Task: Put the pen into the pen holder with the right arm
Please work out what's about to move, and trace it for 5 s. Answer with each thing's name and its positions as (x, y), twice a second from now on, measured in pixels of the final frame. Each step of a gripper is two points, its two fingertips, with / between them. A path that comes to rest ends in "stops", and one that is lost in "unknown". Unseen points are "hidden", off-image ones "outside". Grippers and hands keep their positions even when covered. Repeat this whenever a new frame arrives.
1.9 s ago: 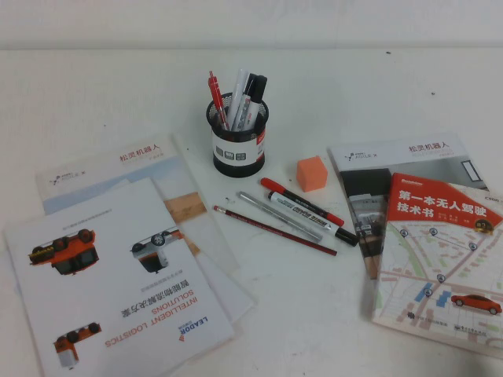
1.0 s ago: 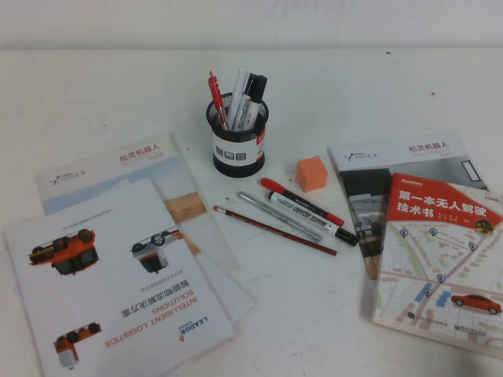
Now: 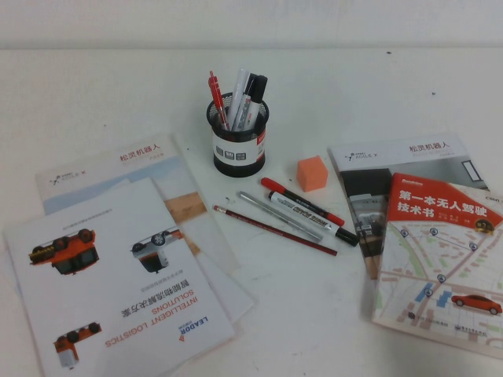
red and black pencil with eraser: (275, 230) (275, 230) (275, 230) (275, 230) (275, 230) (275, 230) (275, 230) (275, 230) (276, 230) (281, 210) (263, 162)
silver pen: (280, 216) (280, 216) (280, 216) (280, 216) (280, 216) (280, 216) (280, 216) (284, 212) (288, 208) stops
robot's right gripper: outside outside outside (393, 237)/(393, 237) (301, 204)/(301, 204) (291, 241)/(292, 238) (270, 236)/(277, 215) (268, 231)/(275, 211) (273, 232)/(276, 224) (284, 218)/(284, 216) (250, 158)/(252, 156)

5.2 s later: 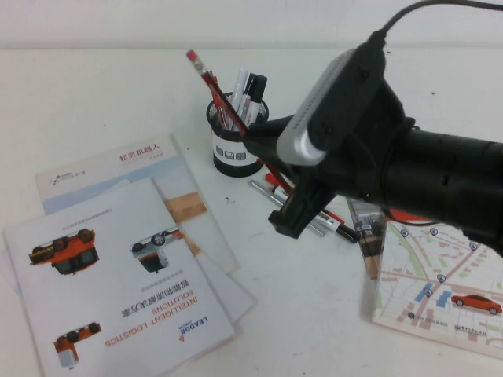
red and black pencil with eraser: (249, 135) (248, 92) (346, 53) (260, 56) (193, 48) (259, 20) (251, 39) (242, 77) (228, 98) (225, 101) (225, 101)
robot's right gripper: (249, 140)/(251, 138) (238, 91)/(239, 89) (390, 58)/(392, 56) (269, 59)/(272, 58) outside (276, 8)/(278, 8) (246, 39)/(248, 38) (242, 66)/(253, 61) outside outside (493, 58)/(494, 58)

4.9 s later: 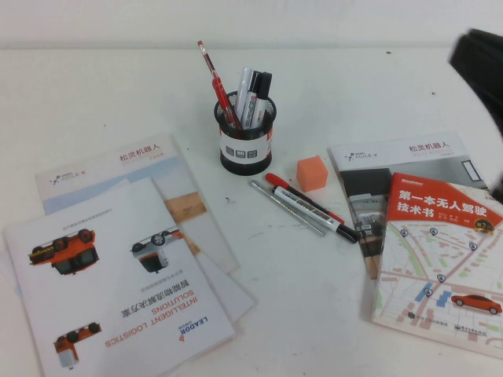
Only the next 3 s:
robot's right gripper: (460, 40)/(460, 40) outside outside outside outside outside outside

